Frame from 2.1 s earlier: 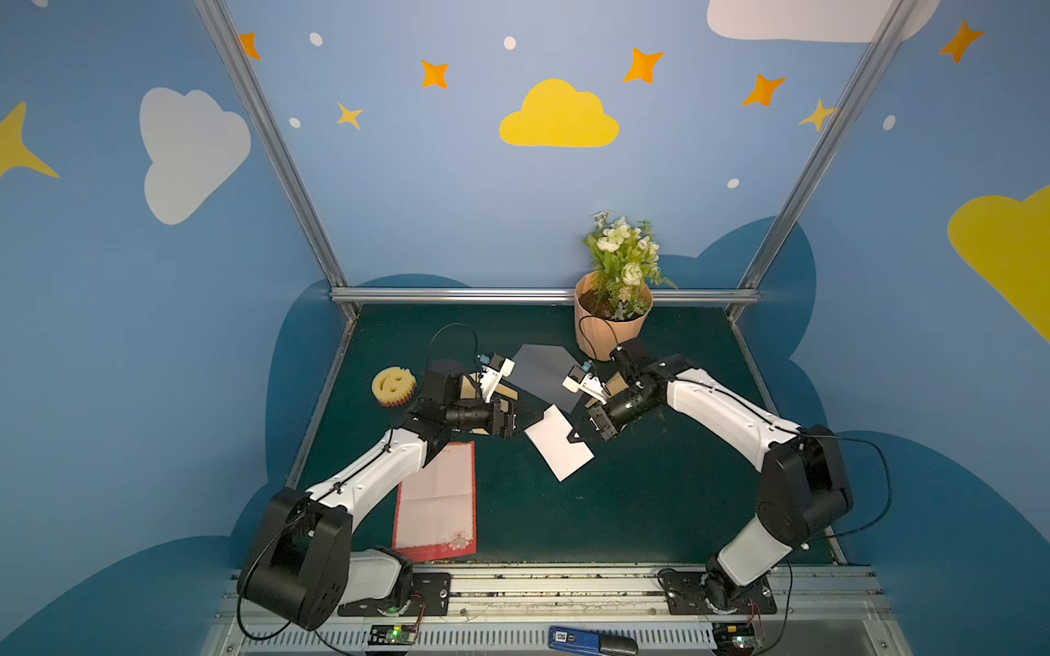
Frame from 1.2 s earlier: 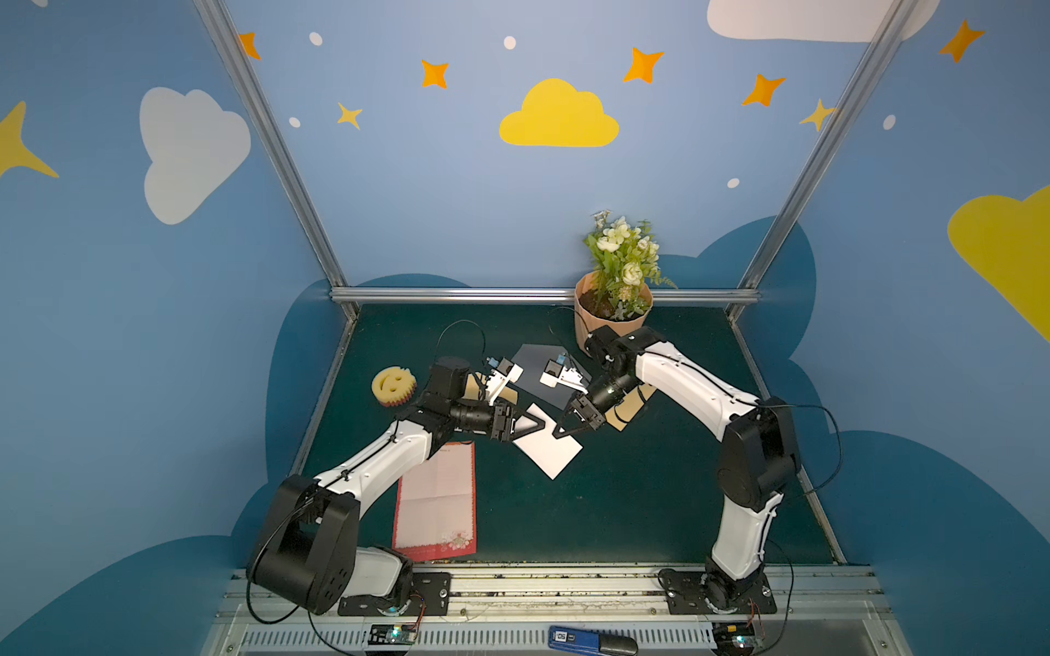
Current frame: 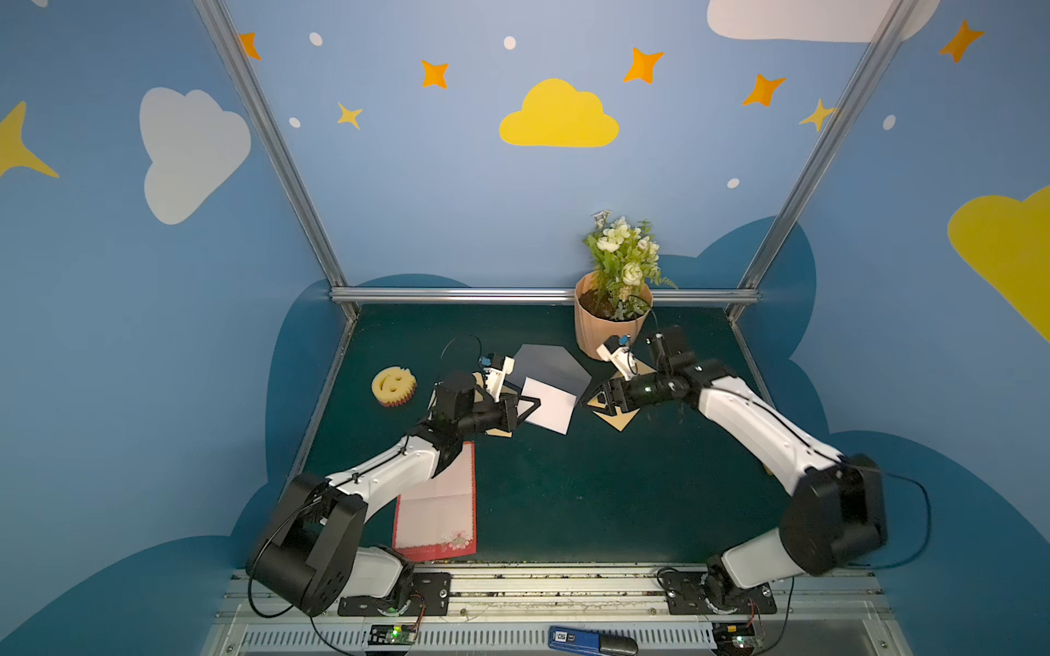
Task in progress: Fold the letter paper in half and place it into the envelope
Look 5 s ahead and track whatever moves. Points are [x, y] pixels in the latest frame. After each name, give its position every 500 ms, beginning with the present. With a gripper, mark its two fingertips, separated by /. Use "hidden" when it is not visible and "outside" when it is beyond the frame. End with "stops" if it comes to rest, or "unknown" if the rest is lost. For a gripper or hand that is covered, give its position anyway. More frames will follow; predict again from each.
folded white letter paper: [546, 405] [562, 383] [568, 370] [570, 364] [574, 361] [577, 358] [586, 354] [605, 379] [579, 409] stops
robot's left gripper: [539, 402]/[540, 402] [557, 377]/[558, 377] [558, 367]/[558, 367] [561, 363]/[561, 363] [565, 362]/[565, 361] [568, 361]/[569, 361] [563, 371]/[577, 366] [535, 364]/[554, 372] [557, 393]/[568, 401] [567, 401]/[568, 401] [567, 393]/[567, 394]
robot's right gripper: [581, 405]/[597, 400] [584, 409]/[603, 414] [583, 382]/[595, 388] [571, 377]/[580, 382] [566, 370]/[573, 372] [568, 369]/[569, 369] [581, 365]/[581, 365] [603, 392]/[603, 392] [580, 420]/[580, 420] [574, 422]/[574, 422] [591, 408]/[596, 409]

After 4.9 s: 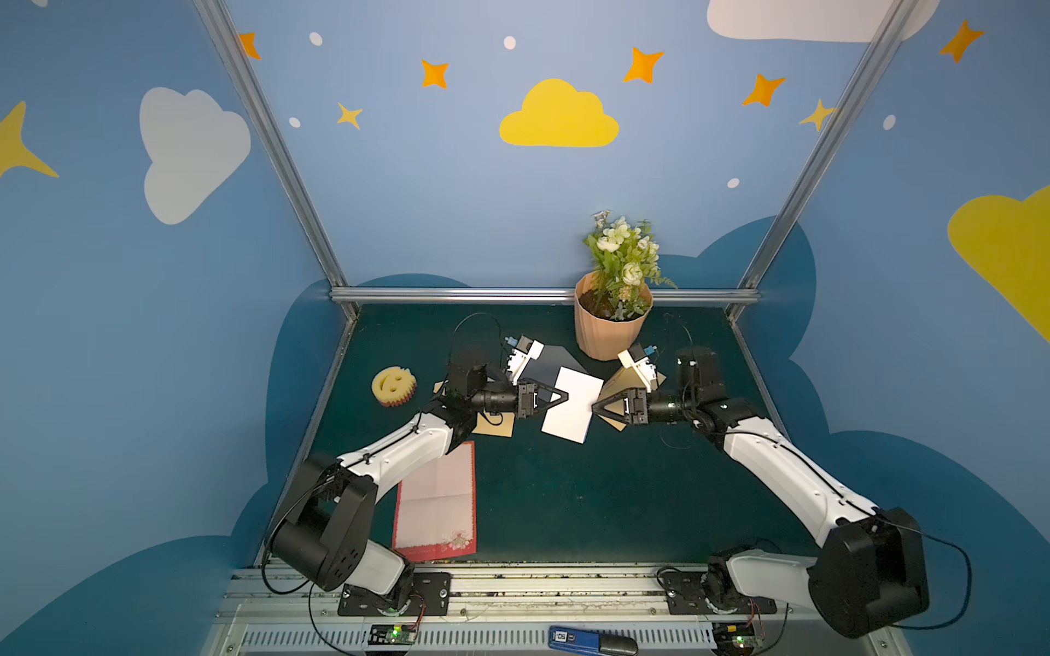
folded white letter paper: [573, 405] [577, 399] [594, 393] [619, 414] [634, 429] [644, 433] stops
dark grey envelope: [546, 376] [546, 376] [546, 376] [546, 376] [546, 376] [546, 376] [551, 381] [561, 392] stops
robot's left gripper: [566, 396]/[567, 396] [572, 391]/[572, 391] [560, 379]/[575, 383] [508, 389]/[538, 383] [547, 381]/[573, 374] [556, 382]/[582, 375] [568, 394]/[592, 385] [571, 376]/[596, 374] [553, 359]/[571, 376] [545, 355]/[558, 372] [550, 344]/[559, 361]
robot's right gripper: [592, 409]/[597, 409] [581, 400]/[585, 400] [594, 396]/[594, 396] [624, 423]/[624, 423] [639, 437]/[639, 437] [648, 436]/[648, 436] stops

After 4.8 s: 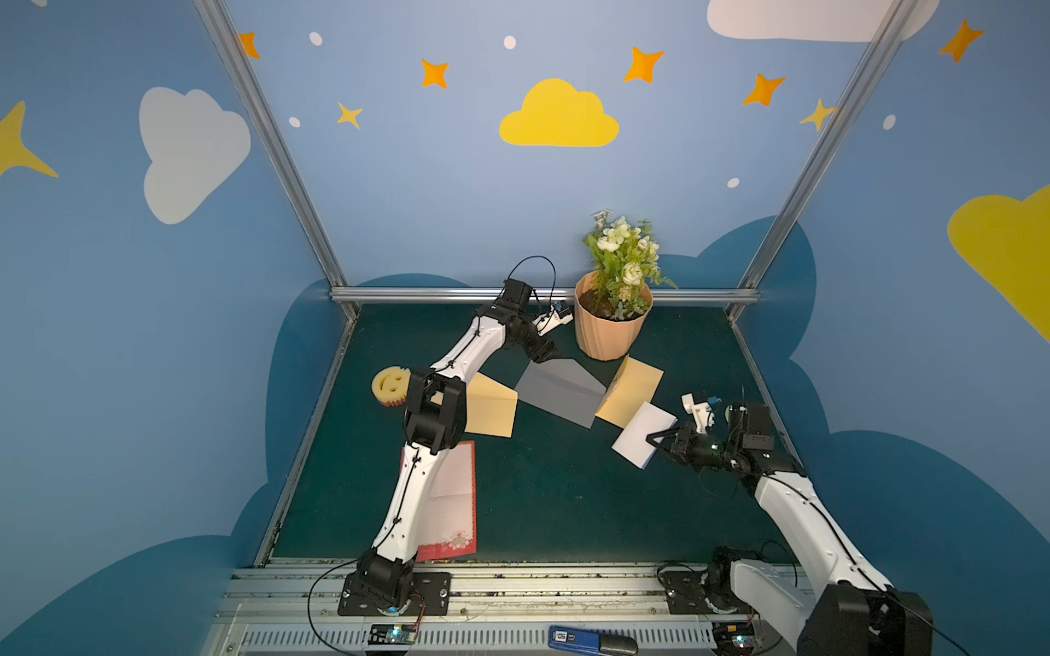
folded white letter paper: [645, 435] [645, 436] [643, 436] [642, 435] [641, 433] [637, 427] [633, 417] [612, 421] [591, 423] [577, 426] [567, 429]
dark grey envelope: [561, 392] [561, 392] [561, 392] [565, 393] [567, 402] [564, 422] [561, 415] [553, 419] [548, 425] stops
robot's left gripper: [550, 336]/[560, 354] [549, 352]/[558, 369] [547, 353]/[555, 369] [547, 365]/[550, 372] [545, 377]/[546, 377] [538, 406]/[539, 407] [537, 399]/[537, 399] [536, 403]/[536, 403] [531, 414]/[531, 415] [532, 422]/[532, 423] [533, 424]/[533, 424]
robot's right gripper: [648, 438]/[648, 438] [648, 439]/[648, 439] [647, 440]/[647, 440] [646, 439]/[646, 439] [646, 435]/[646, 435] [640, 432]/[640, 433] [637, 418]/[637, 418] [622, 419]/[622, 419] [590, 430]/[590, 429] [578, 415]/[578, 414] [575, 415]/[575, 414]

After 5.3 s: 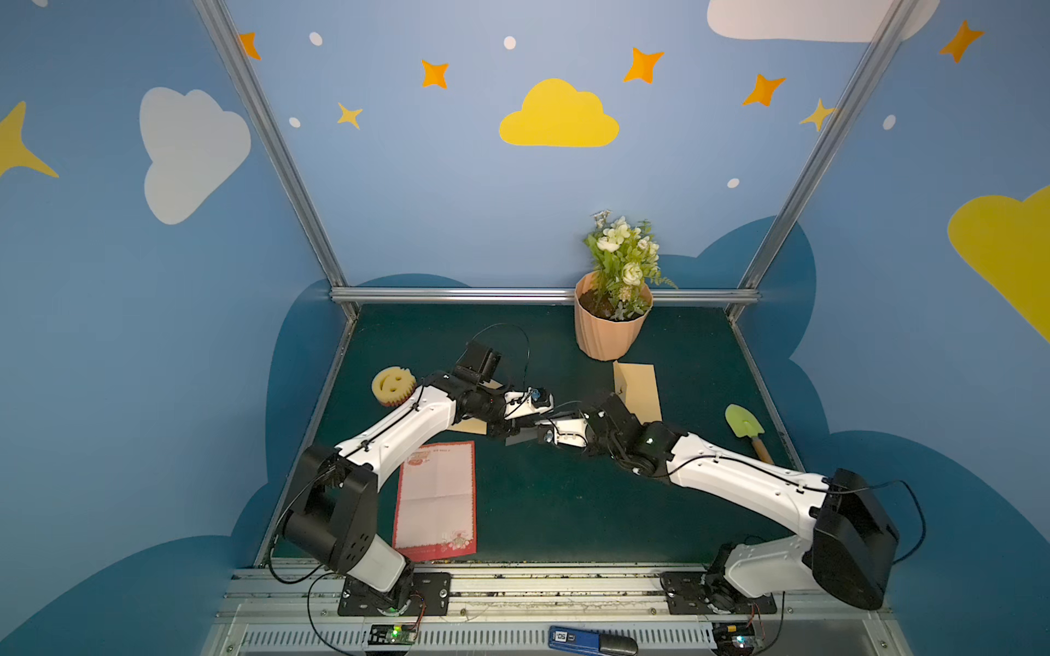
robot's right gripper: [575, 417]/[575, 416] [573, 425]/[573, 424] [568, 432]/[569, 425] [572, 431]/[572, 431] [581, 431]/[581, 430] [573, 436]/[574, 435] [576, 444]/[580, 437] [578, 445]/[584, 438] [573, 429]/[578, 425] [564, 419]/[567, 418] [557, 421]/[561, 419]

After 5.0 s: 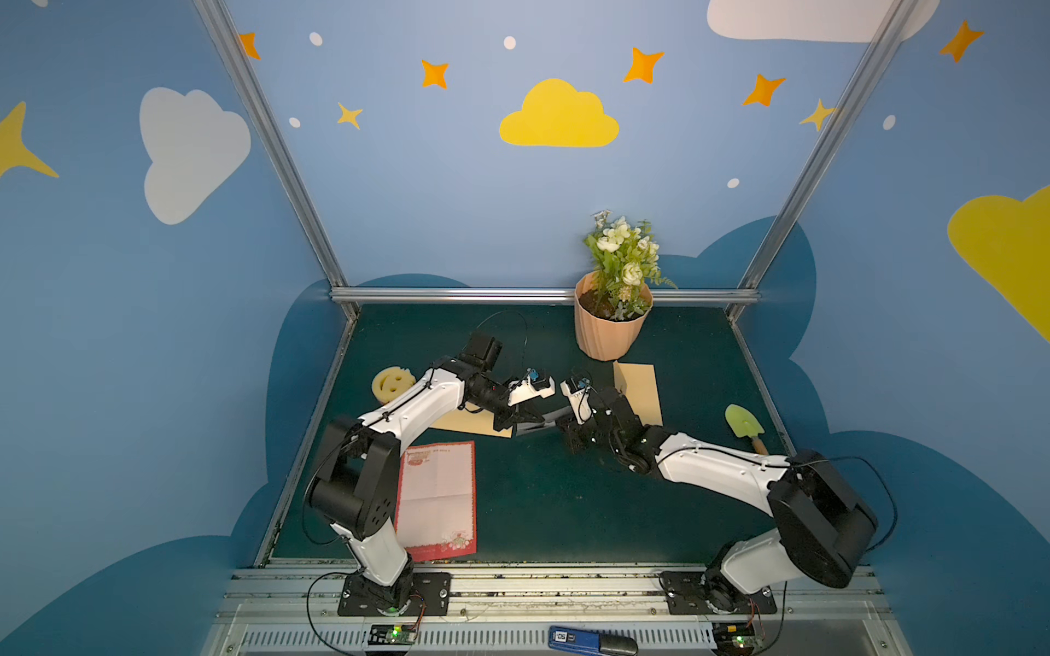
folded white letter paper: [551, 423] [572, 424] [578, 394] [579, 421] [571, 431] [568, 435] [568, 435] [568, 435] hidden hidden hidden
dark grey envelope: [550, 423] [571, 421] [574, 391] [574, 420] [566, 428] stops
yellow envelope with pointed flap: [471, 405] [471, 405] [471, 405] [471, 405] [471, 405] [471, 405] [471, 405] [480, 408] [494, 413] stops
robot's left gripper: [543, 419]/[543, 419] [549, 403]/[549, 404] [552, 374]/[553, 374] [547, 418]/[548, 418] [533, 442]/[535, 442] [526, 436]/[542, 430] [505, 433]/[519, 427] [526, 428]/[539, 423] [543, 438]/[556, 435] stops
robot's right gripper: [557, 422]/[561, 420] [580, 400]/[604, 391] [619, 411]/[634, 410] [600, 424]/[611, 424] [579, 432]/[584, 432] [577, 441]/[579, 441] [577, 441]/[577, 441] [575, 441]/[576, 441] [573, 439]/[574, 439] [569, 407]/[570, 407] [566, 427]/[567, 427]

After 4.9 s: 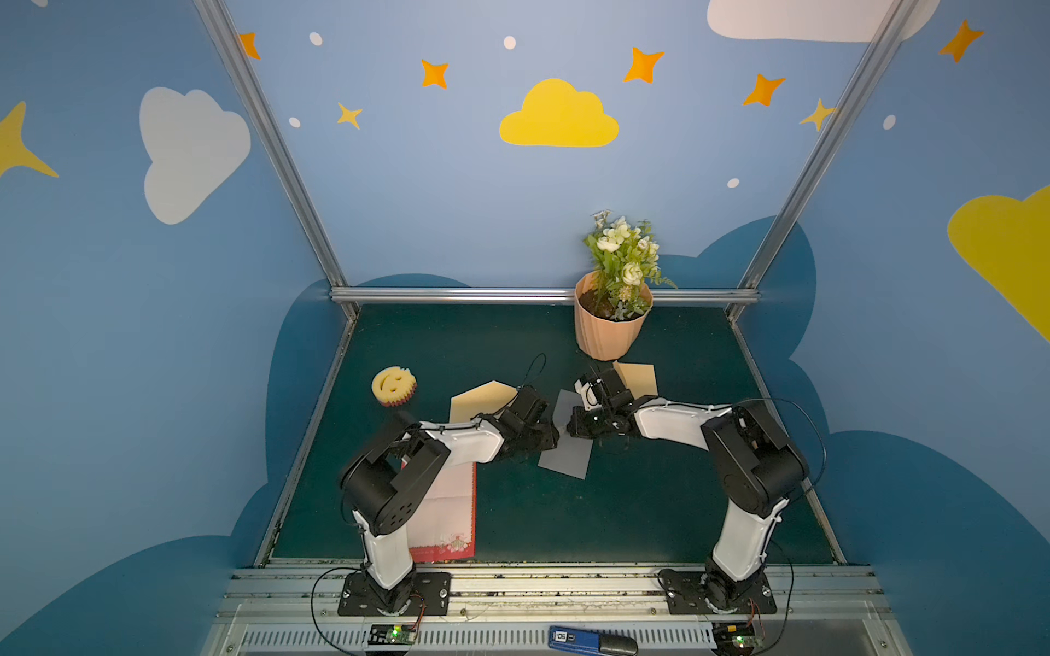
dark grey envelope: [568, 435] [575, 430] [583, 423] [593, 410] stops
robot's left gripper: [541, 439]/[557, 436] [543, 456]/[560, 454] [568, 443]/[583, 441] [571, 414]/[583, 410] [544, 402]/[562, 396] [457, 470]/[494, 455] [447, 509]/[484, 488] [476, 491]/[509, 470] [457, 473]/[493, 452] [384, 492]/[421, 462] [383, 504]/[418, 472]
robot's right gripper: [567, 429]/[567, 429] [570, 421]/[570, 421] [576, 408]/[577, 408] [579, 384]/[579, 385] [574, 353]/[593, 356] [587, 382]/[613, 383] [590, 382]/[617, 385] [594, 381]/[620, 384] [573, 429]/[598, 432] [568, 431]/[592, 435] [579, 420]/[602, 426]

